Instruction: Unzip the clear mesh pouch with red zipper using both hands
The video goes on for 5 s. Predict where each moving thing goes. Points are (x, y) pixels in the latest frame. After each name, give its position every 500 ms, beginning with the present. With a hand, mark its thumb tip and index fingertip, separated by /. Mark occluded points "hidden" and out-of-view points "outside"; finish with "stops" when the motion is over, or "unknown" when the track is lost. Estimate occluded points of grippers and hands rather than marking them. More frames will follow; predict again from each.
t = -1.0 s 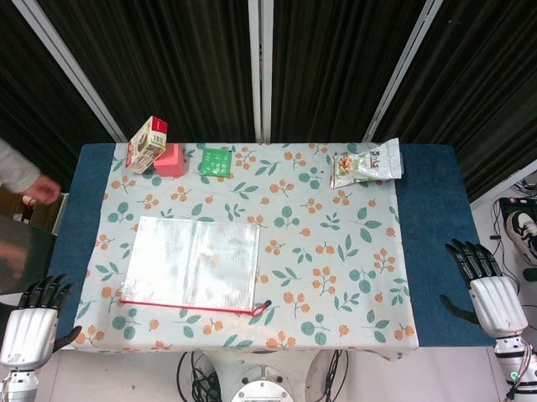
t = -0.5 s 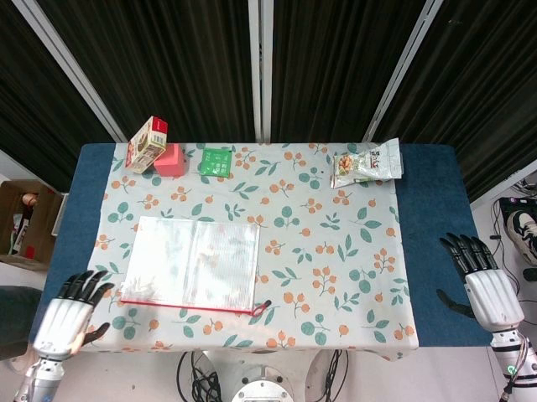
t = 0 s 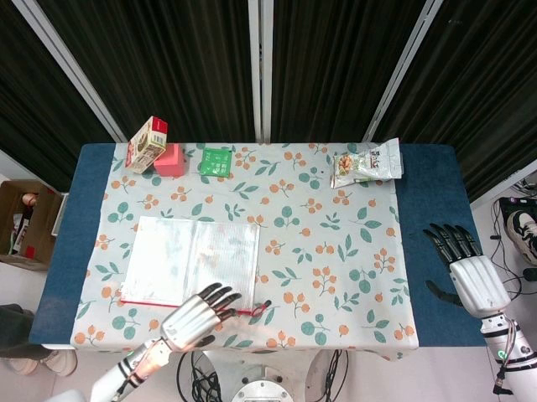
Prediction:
clear mesh pouch with red zipper: (193, 264) (193, 264) (193, 264) (193, 264) (193, 264) (193, 264) (193, 264) (193, 263) (190, 259) (184, 257) (181, 257)
left robot hand: (214, 338)/(235, 312) (249, 328)/(266, 302) (253, 325)/(268, 303) (256, 330)/(273, 308) (258, 327)/(272, 307) (258, 322)/(270, 303) (260, 320)/(269, 304) (261, 317)/(269, 301) (246, 298)/(247, 286) (231, 289)/(229, 280) (223, 285)/(220, 277)
right robot hand: (426, 281)/(424, 230) (428, 281)/(425, 229) (430, 280)/(428, 229) (431, 280)/(429, 229) (432, 279)/(431, 228) (432, 279)/(431, 228) (432, 278)/(431, 227) (430, 278)/(429, 226) (387, 271)/(372, 222) (309, 269)/(274, 232) (258, 276)/(224, 249)

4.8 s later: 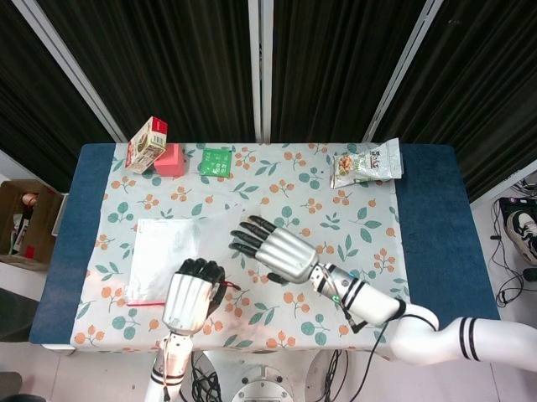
clear mesh pouch with red zipper: (181, 257) (181, 257) (180, 256) (180, 256) (178, 255) (190, 250) (210, 245) (230, 244) (233, 247) (237, 252) (248, 259)
left robot hand: (224, 286)/(222, 277) (220, 284)/(217, 276) (217, 283)/(214, 275) (215, 282)/(212, 274) (212, 281)/(209, 275) (203, 281)/(201, 275) (198, 282)/(196, 277) (186, 286)/(185, 279) (186, 287)/(183, 267) (179, 287)/(174, 252) (151, 279)/(139, 228)
right robot hand: (268, 276)/(230, 245) (242, 277)/(215, 253) (222, 277)/(204, 259) (216, 274)/(203, 260) (215, 266)/(209, 263) (218, 260)/(215, 255) (229, 250)/(226, 246) (248, 246)/(244, 242) (257, 253)/(253, 249) (272, 264)/(263, 256) (305, 286)/(278, 260)

